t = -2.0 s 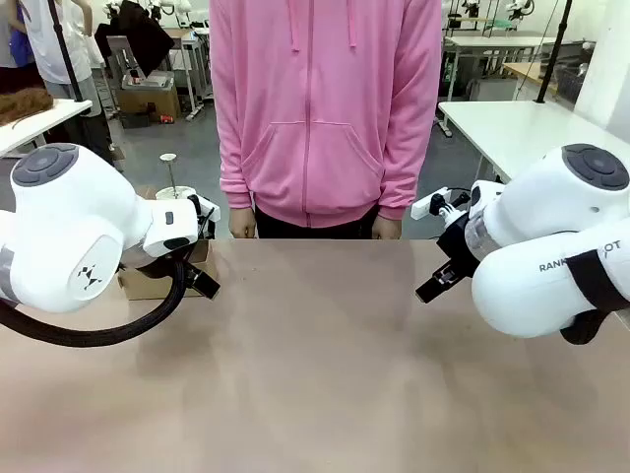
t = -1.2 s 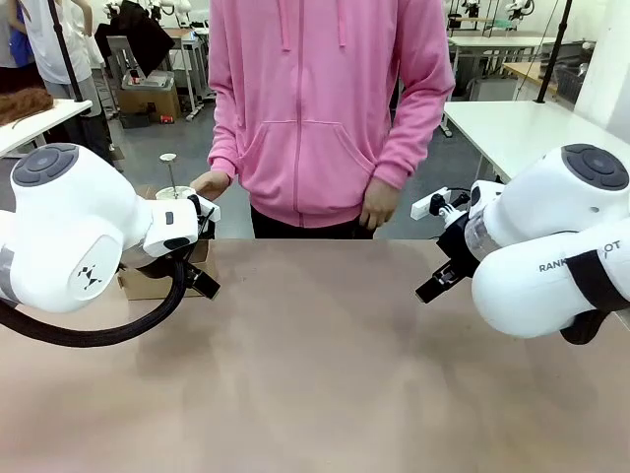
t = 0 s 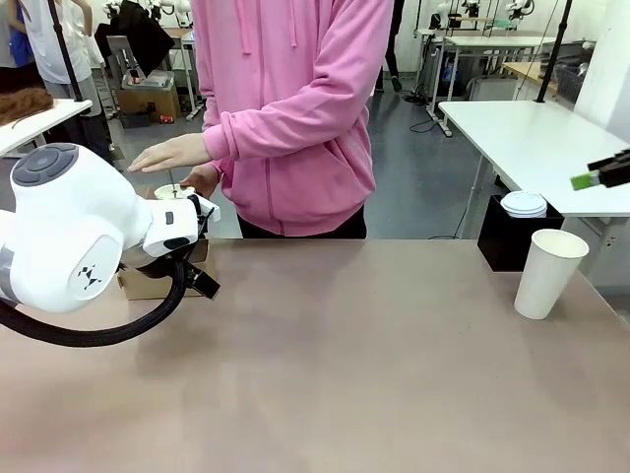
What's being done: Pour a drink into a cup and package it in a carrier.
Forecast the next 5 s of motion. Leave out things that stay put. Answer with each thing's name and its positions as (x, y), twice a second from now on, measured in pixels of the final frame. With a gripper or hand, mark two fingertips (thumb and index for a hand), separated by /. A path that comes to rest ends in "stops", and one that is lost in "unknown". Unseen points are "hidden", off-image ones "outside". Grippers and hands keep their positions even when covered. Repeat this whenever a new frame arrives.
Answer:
glass French press: (181, 223) (181, 223) (181, 223) (181, 223) (181, 223) (183, 223) (225, 196) (245, 163) (229, 136) (214, 123) (219, 128)
hand on the left: (180, 183)/(191, 195) (181, 183)/(191, 196) (184, 185)/(192, 197) (185, 185)/(192, 198) (186, 187)/(193, 200) (188, 187)/(195, 200) (226, 162)/(226, 177) (245, 123)/(242, 138) (224, 94)/(214, 111) (204, 80)/(193, 98) (205, 87)/(196, 103)
hand on the right: (147, 168)/(128, 169) (151, 177)/(131, 180) (154, 181)/(136, 184) (157, 183)/(141, 185) (164, 185)/(149, 187) (165, 185)/(150, 187) (213, 158)/(195, 156) (242, 121)/(224, 117) (229, 88)/(209, 82) (216, 71)/(193, 65) (220, 77)/(197, 71)
robot's right gripper: (588, 170)/(571, 182) (616, 199)/(604, 211) (615, 212)/(607, 225) (619, 218)/(611, 230) (621, 237)/(621, 256) (604, 254)/(602, 279) (572, 263)/(571, 286) (553, 264)/(549, 285) (541, 262)/(536, 283) (529, 260)/(523, 278) (526, 261)/(521, 277)

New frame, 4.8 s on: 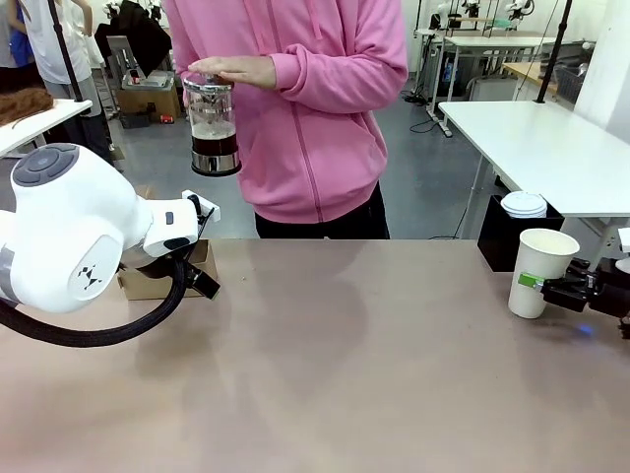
white paper cup: (539, 273) (541, 270) (478, 232) (418, 215) (395, 226) (392, 230) stops
glass French press: (213, 125) (228, 132) (271, 128) (310, 129) (334, 140) (346, 161) (350, 167) (352, 169) (352, 168) (355, 168) (358, 170)
hand on the left: (199, 84)/(190, 101) (214, 91)/(206, 107) (257, 90)/(253, 109) (299, 90)/(294, 111) (324, 98)/(318, 118) (341, 120)/(334, 137) (356, 126)/(344, 142) (371, 128)/(353, 144) (379, 131)/(360, 143) (387, 133)/(367, 144) (388, 135)/(369, 146)
hand on the right: (211, 74)/(188, 68) (233, 81)/(211, 75) (287, 79)/(264, 71) (332, 80)/(313, 73) (341, 84)/(345, 87) (353, 104)/(367, 112) (363, 116)/(382, 130) (372, 125)/(395, 147) (376, 127)/(398, 154) (380, 129)/(402, 159) (380, 131)/(403, 161)
robot's right gripper: (526, 261)/(521, 278) (528, 258)/(522, 274) (495, 208)/(488, 221) (407, 205)/(397, 215) (384, 219)/(373, 229) stops

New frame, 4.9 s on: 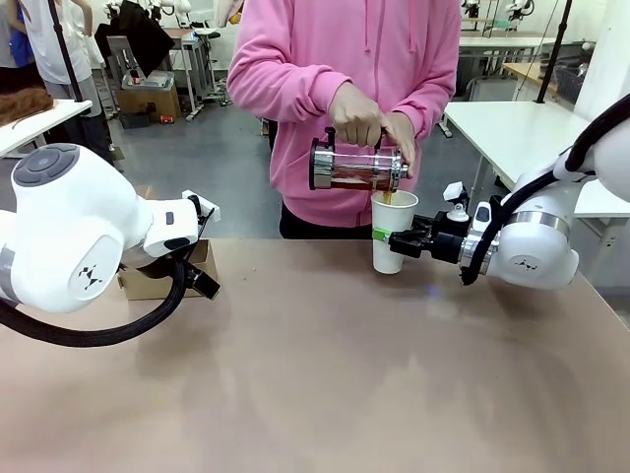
glass French press: (358, 168) (356, 179) (311, 193) (238, 207) (190, 219) (177, 223) stops
white plastic lid: hidden hidden hidden hidden hidden hidden hidden hidden hidden (463, 165) (396, 194)
hand on the left: (393, 134)/(373, 145) (368, 138)/(355, 152) (314, 149)/(306, 164) (241, 165)/(236, 179) (199, 179)/(199, 192) (220, 211)/(221, 220) (270, 230)/(272, 236) (321, 232)/(324, 237) (354, 229)/(360, 244) (370, 221)/(375, 253) (373, 215)/(376, 256)
hand on the right: (383, 130)/(406, 163) (367, 134)/(395, 152) (317, 143)/(333, 154) (245, 157)/(236, 165) (206, 170)/(187, 178) (304, 183)/(300, 192) (412, 191)/(421, 198) (476, 195)/(489, 199) (494, 167)/(522, 178) (445, 155)/(473, 173) (379, 183)/(388, 200)

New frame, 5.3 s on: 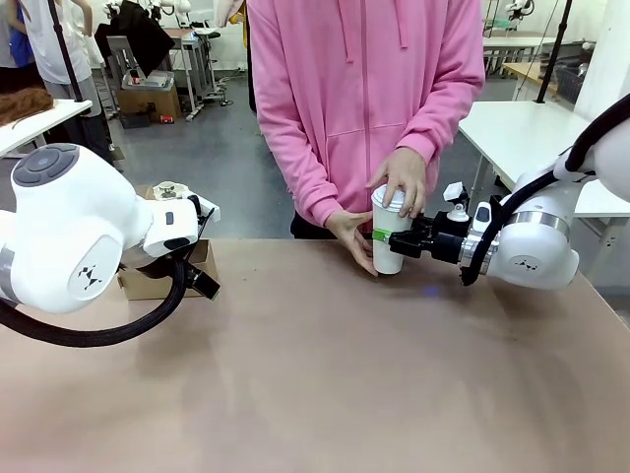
white paper cup: (392, 231) (392, 231) (392, 231) (392, 231) (392, 231) (392, 231) (425, 186) (457, 135) (468, 117) stops
glass French press: (177, 223) (177, 223) (177, 223) (177, 223) (177, 223) (177, 223) (210, 205) (340, 179) hidden hidden hidden
white plastic lid: (395, 197) (395, 200) (396, 199) (396, 199) (396, 199) (396, 199) (430, 148) (468, 85) (480, 62) stops
hand on the left: (374, 215)/(376, 255) (375, 215)/(376, 252) (358, 215)/(359, 246) (281, 220)/(286, 228) (237, 205)/(237, 209) (193, 190)/(188, 191) (216, 170)/(207, 171) (330, 153)/(325, 162) (427, 135)/(426, 148) (469, 118)/(471, 132) (492, 104)/(494, 117)
hand on the right: (369, 186)/(385, 206) (371, 193)/(379, 211) (379, 190)/(394, 202) (404, 189)/(415, 206) (393, 195)/(402, 209) (381, 202)/(389, 213) (382, 208)/(380, 217) outside outside outside outside
robot's right gripper: (384, 222)/(373, 232) (384, 222)/(373, 233) (384, 222)/(373, 233) (384, 222)/(373, 233) (384, 222)/(373, 233) (384, 222)/(373, 233) (414, 178)/(405, 189) (455, 110)/(447, 118) stops

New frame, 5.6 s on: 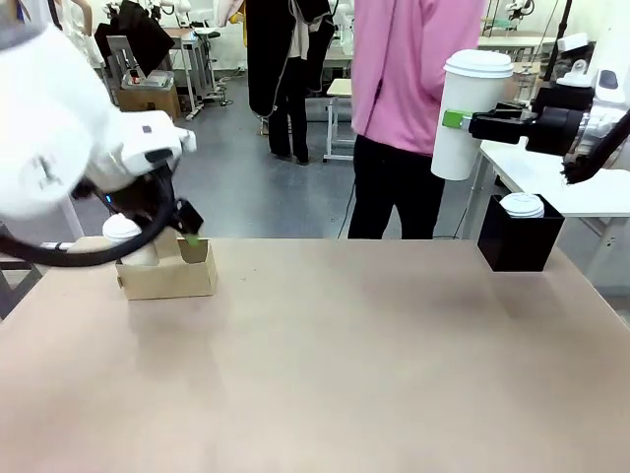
cardboard cup carrier: (165, 260) (165, 260) (165, 260) (165, 260) (165, 260) (167, 260) (171, 259) (177, 252) (218, 268) (279, 304) (321, 334)
white lidded paper cup: (136, 248) (136, 248) (136, 248) (136, 248) (136, 248) (138, 248) (142, 247) (147, 239) (186, 252) (245, 284) (288, 317)
hand on the left: (519, 87)/(523, 100) outside outside outside outside outside outside (403, 135)/(400, 142) outside outside outside
hand on the right: outside outside outside outside outside outside outside (430, 133)/(433, 139) (416, 135)/(418, 141) (392, 139)/(392, 145) (373, 136)/(372, 142)
robot's left gripper: (197, 243)/(154, 228) (166, 188)/(116, 184) (175, 195)/(127, 195) (168, 200)/(138, 200) (167, 205)/(142, 205) (160, 204)/(159, 204) (161, 205)/(160, 205) (161, 198)/(160, 198) (208, 186)/(207, 186) (278, 234)/(277, 234) (323, 267)/(322, 267)

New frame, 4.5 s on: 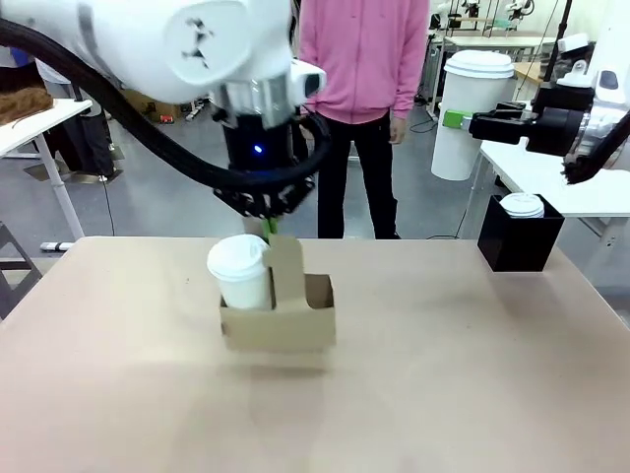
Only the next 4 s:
white paper cup: (467, 118) (467, 118) (467, 118) (464, 122) (458, 131) (444, 162) (429, 209) (426, 224) (415, 234)
white plastic lid: (478, 64) (478, 64) (478, 64) (476, 68) (469, 79) (453, 112) (436, 165) (432, 182) (422, 191)
cardboard cup carrier: (279, 304) (321, 334) (332, 345) stops
white lidded paper cup: (245, 284) (288, 317) (299, 328) stops
hand on the left: outside outside outside outside outside (264, 177)/(257, 182) (271, 185)/(265, 192) (280, 198)/(273, 205) (277, 222)/(270, 228)
hand on the right: (392, 139)/(392, 145) (373, 136)/(372, 142) outside outside outside (359, 173)/(364, 179) (371, 189)/(371, 196) (387, 204)/(384, 210) (386, 215)/(383, 223)
robot's left gripper: (278, 234)/(277, 234) (323, 267)/(322, 267) (336, 285)/(335, 285) (338, 284)/(337, 284) (362, 281)/(316, 281) (368, 258)/(308, 258) (304, 210)/(253, 212) (270, 215)/(227, 213) (251, 216)/(215, 214)
robot's right gripper: (451, 109)/(444, 116) (451, 109)/(444, 116) (451, 109)/(444, 116) (451, 109)/(444, 116) (451, 109)/(444, 116) (421, 154)/(424, 166) (401, 207)/(420, 229) (399, 214)/(418, 236) (387, 221)/(409, 244)

